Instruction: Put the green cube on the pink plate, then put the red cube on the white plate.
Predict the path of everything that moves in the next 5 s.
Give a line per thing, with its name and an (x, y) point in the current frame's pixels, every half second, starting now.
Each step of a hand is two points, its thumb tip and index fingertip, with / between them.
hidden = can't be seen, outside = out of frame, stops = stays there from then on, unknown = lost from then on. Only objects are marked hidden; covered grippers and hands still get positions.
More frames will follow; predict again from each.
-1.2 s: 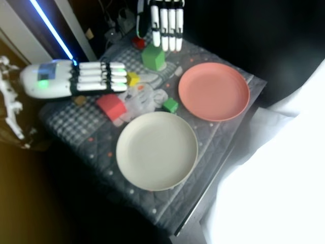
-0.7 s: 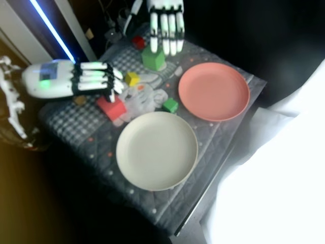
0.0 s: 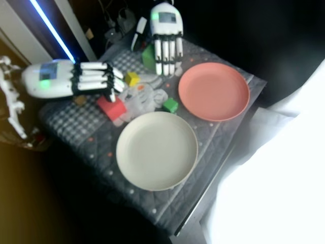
large green cube: (153, 57) (160, 51) (182, 46) (201, 64) (207, 82) (204, 89) stops
large red cube: (112, 106) (112, 106) (112, 106) (112, 106) (112, 106) (112, 106) (112, 106) (112, 106) (116, 107) (130, 108) (151, 134)
left robot hand: (102, 70)/(122, 77) (102, 71)/(123, 78) (103, 71)/(124, 78) (104, 72)/(124, 79) (104, 73)/(124, 80) (106, 73)/(127, 79) (111, 79)/(134, 85) (113, 91)/(137, 99) (112, 95)/(131, 99) (124, 95)/(145, 98) (145, 119)/(167, 123)
right robot hand: (133, 50)/(159, 74) (146, 43)/(167, 63) (171, 45)/(192, 56) (189, 65)/(212, 76) (194, 77)/(223, 93) (185, 70)/(227, 83) (170, 50)/(213, 53) (159, 35)/(197, 30) (162, 34)/(199, 27) (165, 31)/(201, 19) (154, 24)/(188, 7)

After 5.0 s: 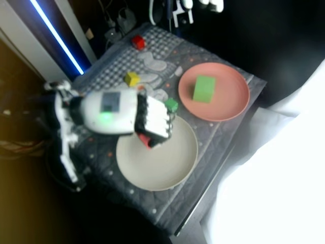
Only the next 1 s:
large red cube: (151, 134) (155, 142) (157, 147)
left robot hand: (145, 119)/(167, 123) (150, 118)/(179, 119) (153, 117)/(186, 116)

